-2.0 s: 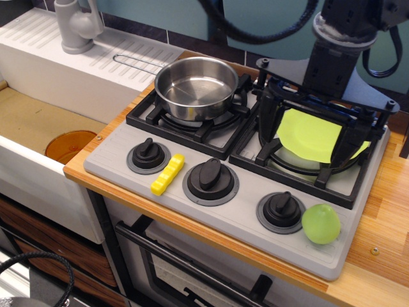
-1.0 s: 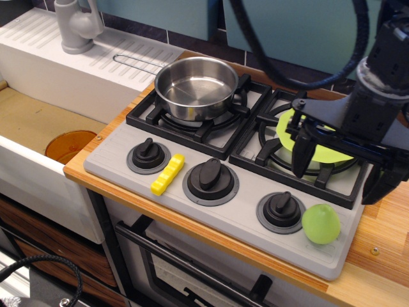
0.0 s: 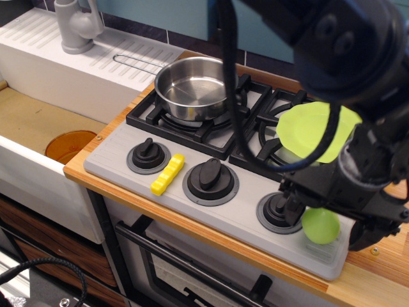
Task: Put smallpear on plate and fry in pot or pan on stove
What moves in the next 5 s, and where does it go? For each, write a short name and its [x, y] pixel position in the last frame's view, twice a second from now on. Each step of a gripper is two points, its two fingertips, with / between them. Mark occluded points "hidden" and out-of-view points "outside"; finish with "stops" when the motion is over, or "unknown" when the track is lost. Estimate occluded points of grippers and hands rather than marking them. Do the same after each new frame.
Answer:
small green pear: [321, 224] [323, 223] [327, 223] [333, 151] [300, 100] [317, 120] [351, 124] [365, 136] stops
lime green plate: [323, 132] [323, 132] [323, 132] [323, 132] [323, 132] [323, 132] [329, 133] [336, 134] stops
black robot gripper: [291, 224]/[355, 249] [293, 231]/[347, 255] [295, 233]/[341, 256] [299, 162]/[348, 184] [272, 114]/[312, 130] [288, 130]/[336, 149] [294, 140]/[346, 162] [282, 140]/[337, 162] [268, 128]/[323, 153] [245, 116]/[299, 141] [219, 114]/[271, 141]

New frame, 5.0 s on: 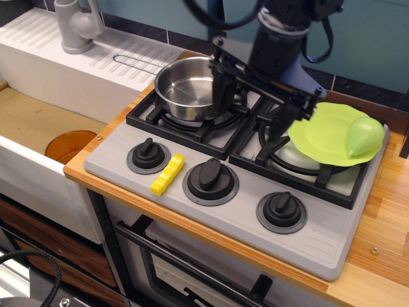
yellow crinkle fry: [167, 174] [167, 174] [167, 174] [167, 174] [167, 174] [167, 174] [167, 174] [159, 171] [146, 164] [151, 167] [144, 147]
black robot gripper: [219, 114]/[271, 141] [199, 110]/[251, 141] [178, 112]/[226, 146] [154, 125]/[200, 154] [136, 132]/[180, 161] [132, 142]/[175, 170] [132, 153]/[174, 182] [129, 159]/[166, 182] [130, 162]/[155, 178] [143, 163]/[162, 173] [139, 138]/[155, 146]

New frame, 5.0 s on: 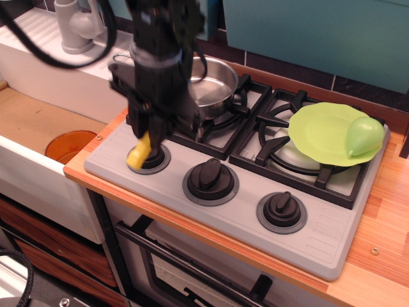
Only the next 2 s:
yellow crinkle fry: [144, 147] [167, 81] [192, 50] [198, 72] [205, 95]
black robot gripper: [139, 138]/[155, 146] [164, 71]/[180, 80] [189, 43]/[204, 50] [186, 45]/[215, 59] [183, 48]/[226, 69]

